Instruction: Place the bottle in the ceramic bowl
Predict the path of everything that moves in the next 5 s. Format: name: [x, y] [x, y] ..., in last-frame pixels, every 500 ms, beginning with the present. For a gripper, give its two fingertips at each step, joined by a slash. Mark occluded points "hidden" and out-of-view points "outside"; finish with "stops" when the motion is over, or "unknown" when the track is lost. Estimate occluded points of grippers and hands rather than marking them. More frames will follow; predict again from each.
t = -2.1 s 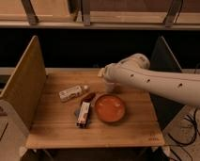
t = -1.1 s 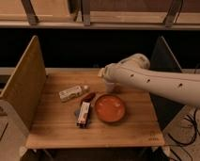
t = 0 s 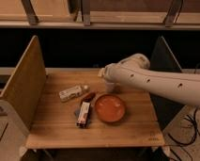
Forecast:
robot's right gripper: [97, 75]/[107, 77] [87, 72]/[97, 74] [82, 69]/[91, 70] [83, 69]/[92, 70] [76, 75]/[85, 76] [74, 77]/[82, 77] [71, 80]/[78, 81] [69, 86]/[75, 88] [69, 86]/[76, 88] [65, 82]/[81, 89] [75, 74]/[92, 82]

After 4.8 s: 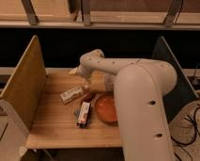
small white plastic bottle: [74, 94] [74, 94] [73, 94] [72, 94] [71, 91] [74, 84] [81, 81] [88, 91] stops
robot's right gripper: [71, 76]/[88, 82] [74, 77]/[91, 85] [68, 83]/[85, 90] [69, 86]/[82, 92] [75, 86]/[79, 88] [80, 77]/[81, 77] [90, 75]/[91, 75] [97, 84]/[98, 84] stops

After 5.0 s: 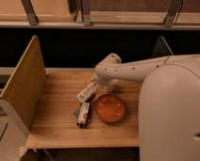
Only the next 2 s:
small white plastic bottle: [89, 91] [88, 89] [88, 88] [98, 96] [106, 99]
robot's right gripper: [97, 84]/[98, 85] [97, 84]/[98, 84] [92, 77]/[94, 78] [108, 90]/[109, 90] [119, 94]/[120, 94]

